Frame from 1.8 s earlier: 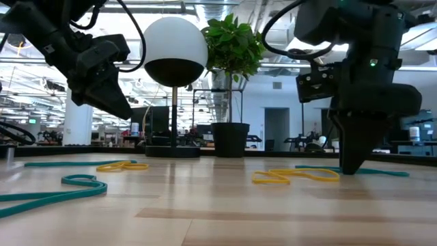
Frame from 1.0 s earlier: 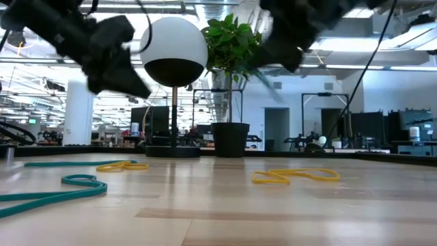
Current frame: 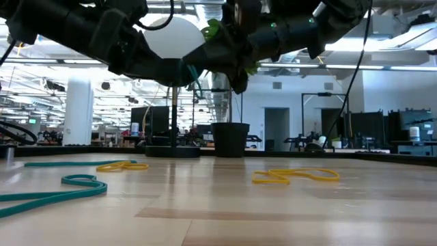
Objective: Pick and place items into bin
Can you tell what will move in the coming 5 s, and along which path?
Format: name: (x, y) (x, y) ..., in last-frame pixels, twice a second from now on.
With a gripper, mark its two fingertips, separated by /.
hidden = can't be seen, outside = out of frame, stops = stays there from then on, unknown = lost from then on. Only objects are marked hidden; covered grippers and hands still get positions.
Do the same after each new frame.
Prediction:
green rubber band: (191, 78) (191, 81) (185, 82) (184, 83) hidden hidden hidden hidden hidden hidden hidden
robot's left gripper: (180, 75)/(180, 73) (181, 70)/(182, 69) (182, 69)/(182, 68) (185, 56)/(185, 56) outside outside outside outside outside outside (46, 55)/(38, 52)
robot's right gripper: (184, 62)/(184, 62) (184, 60)/(184, 60) (184, 60)/(184, 61) (198, 88)/(200, 96) (227, 110)/(228, 118) (232, 108)/(232, 116) (228, 109)/(228, 117) stops

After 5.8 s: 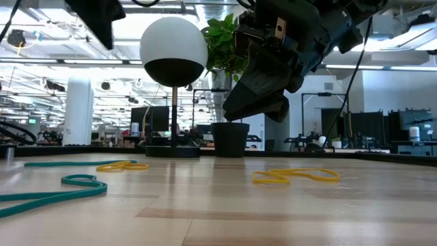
green rubber band: (81, 163) (81, 163) (81, 163) (81, 163) (81, 163) (81, 163) (83, 163) (94, 153) (109, 138) hidden hidden
robot's left gripper: (106, 50)/(104, 48) (140, 47)/(137, 45) (142, 92)/(141, 89) (116, 139)/(115, 137) (123, 142)/(124, 141) (112, 152)/(113, 152) (112, 168)/(113, 168) (127, 153)/(127, 153) (107, 65)/(107, 65) outside outside
robot's right gripper: (226, 110)/(226, 118) (224, 108)/(225, 116) (219, 101)/(220, 110) (209, 96)/(211, 104) (208, 99)/(211, 107) (209, 100)/(212, 108) (212, 106)/(215, 113) stops

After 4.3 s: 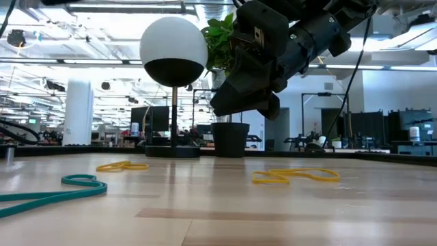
robot's left gripper: outside outside outside outside outside (17, 62)/(5, 54) (132, 36)/(134, 34) (138, 42)/(140, 42) (134, 56)/(135, 55) (132, 59)/(134, 58) (132, 59)/(134, 58)
robot's right gripper: (212, 106)/(215, 113) (212, 106)/(215, 113) (212, 106)/(215, 113) (212, 106)/(215, 113) (212, 106)/(215, 113) (214, 111)/(217, 117) (220, 120)/(222, 126) (335, 145)/(334, 148) outside outside outside

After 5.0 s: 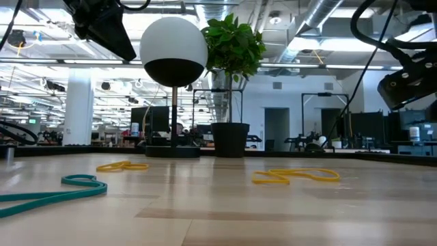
green rubber band: hidden (371, 109) (216, 75) (179, 58) (184, 52) (169, 46) (164, 47) (162, 51) (130, 52) (4, 26) hidden
robot's left gripper: (132, 59)/(134, 58) (135, 56)/(138, 55) (155, 40)/(157, 37) (164, 29)/(165, 25) (170, 27)/(171, 24) (170, 29)/(172, 25) (175, 22)/(177, 18) (176, 21)/(176, 20) (165, 25)/(165, 25) outside outside
robot's right gripper: outside (345, 87)/(345, 87) (218, 47)/(218, 47) (185, 36)/(185, 36) (176, 12)/(176, 12) (176, 12)/(176, 12) (172, 12)/(172, 12) (171, 13)/(172, 14) (194, 60)/(197, 63) (230, 91)/(231, 92) (228, 89)/(229, 91)

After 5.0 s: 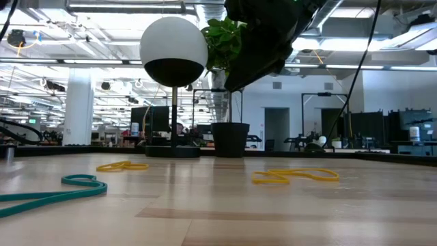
robot's left gripper: outside outside (100, 28)/(96, 22) (125, 131)/(125, 132) (126, 167)/(127, 169) (123, 165)/(123, 165) (96, 47)/(96, 47) outside outside outside outside
robot's right gripper: (228, 89)/(229, 91) (227, 88)/(229, 90) (221, 86)/(224, 89) (238, 101)/(239, 103) (241, 105)/(242, 107) (241, 105)/(242, 107) (241, 105)/(242, 107) (242, 106)/(243, 107) (242, 106)/(243, 107) (242, 106)/(243, 107) (254, 112)/(254, 113)

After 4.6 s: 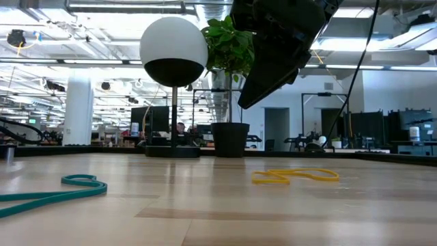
yellow rubber band: (295, 176) (295, 176) (295, 176) (295, 176) (265, 158) (234, 140) (216, 130) (217, 129) (217, 128) (215, 131) (177, 113)
robot's left gripper: outside outside outside (128, 50)/(126, 46) (175, 70)/(174, 65) (177, 81)/(177, 77) (213, 72)/(213, 69) (231, 90)/(232, 89) (222, 107)/(223, 107) (220, 110)/(220, 110) (198, 94)/(198, 94)
robot's right gripper: (242, 106)/(243, 107) (266, 112)/(266, 112) (313, 53)/(313, 53) (344, 109)/(339, 114) (316, 176)/(315, 177) (272, 118)/(272, 118) (223, 114)/(223, 114) (223, 103)/(223, 103) (225, 90)/(225, 90) (235, 92)/(235, 93) (243, 103)/(243, 106)

